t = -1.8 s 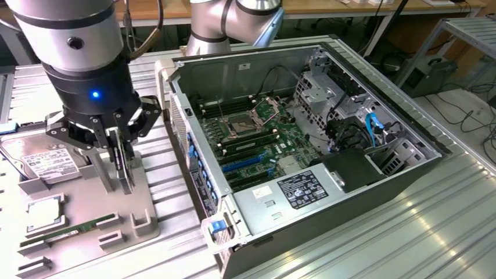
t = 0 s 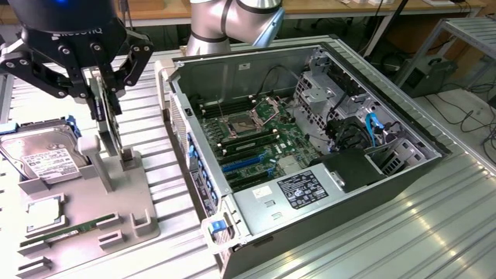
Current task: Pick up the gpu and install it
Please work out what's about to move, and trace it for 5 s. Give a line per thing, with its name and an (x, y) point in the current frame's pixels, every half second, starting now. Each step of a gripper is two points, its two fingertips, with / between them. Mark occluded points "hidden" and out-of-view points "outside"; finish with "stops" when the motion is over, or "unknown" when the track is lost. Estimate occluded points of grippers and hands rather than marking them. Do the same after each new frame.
graphics card with fan: (106, 113) (109, 113) (112, 112) (116, 111) (121, 110) (126, 109) (130, 108) (134, 108) (138, 107) (142, 106) (147, 105)
gripper: (115, 110)/(99, 113) (116, 110)/(100, 113) (120, 109)/(104, 112) (124, 109)/(109, 112) (129, 108)/(114, 111) (134, 107)/(119, 110) (138, 107)/(124, 110) (142, 106)/(127, 109) (144, 106)/(130, 109) (149, 105)/(134, 108) (153, 104)/(138, 107)

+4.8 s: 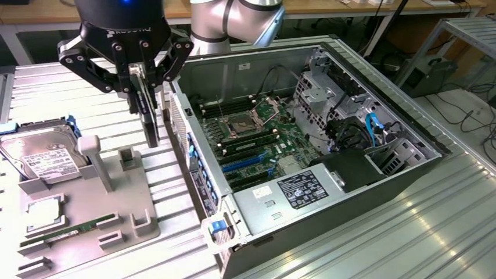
graphics card with fan: (145, 105) (149, 105) (153, 104) (157, 103) (162, 102) (166, 101) (170, 101) (174, 100) (178, 99) (183, 98) (187, 97)
gripper: (151, 105)/(137, 108) (155, 104)/(142, 107) (159, 103)/(145, 106) (162, 103)/(148, 106) (167, 102)/(153, 105) (170, 102)/(157, 104) (173, 101)/(160, 104) (178, 100)/(164, 103) (181, 100)/(168, 102) (186, 99)/(173, 102) (190, 98)/(177, 101)

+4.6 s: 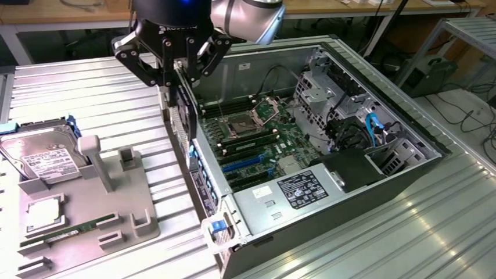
graphics card with fan: (184, 98) (187, 97) (191, 96) (195, 95) (197, 95) (200, 95) (202, 94) (204, 94) (207, 93) (209, 92) (213, 92)
gripper: (186, 99)/(173, 102) (191, 98)/(178, 101) (194, 97)/(182, 100) (197, 97)/(184, 100) (198, 97)/(186, 99) (201, 96)/(189, 99) (204, 96)/(192, 99) (206, 96)/(194, 98) (209, 95)/(197, 98) (211, 95)/(199, 98) (214, 95)/(202, 97)

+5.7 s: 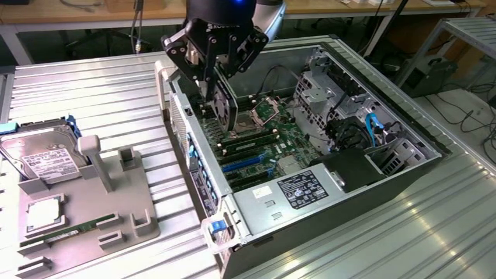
graphics card with fan: (219, 91) (220, 90) (222, 90) (224, 90) (226, 89) (230, 89) (232, 88) (234, 88) (238, 87) (242, 86) (246, 85)
gripper: (220, 94)/(209, 96) (222, 93)/(211, 96) (224, 93)/(212, 95) (226, 93)/(215, 95) (229, 92)/(217, 95) (232, 92)/(221, 94) (234, 91)/(223, 94) (236, 91)/(225, 93) (240, 90)/(229, 93) (243, 90)/(233, 92) (247, 89)/(237, 92)

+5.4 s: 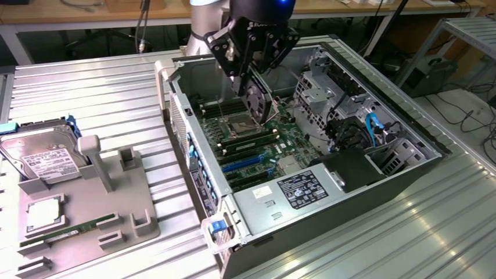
graphics card with fan: (250, 84) (254, 84) (258, 83) (263, 82) (268, 81) (273, 80) (278, 79) (283, 78) (294, 77) (298, 76) (299, 75)
gripper: (250, 89)/(240, 91) (255, 88)/(244, 90) (259, 88)/(249, 90) (263, 87)/(253, 89) (266, 87)/(256, 89) (269, 86)/(259, 88) (275, 85)/(266, 87) (283, 84)/(274, 86) (296, 83)/(287, 85) stops

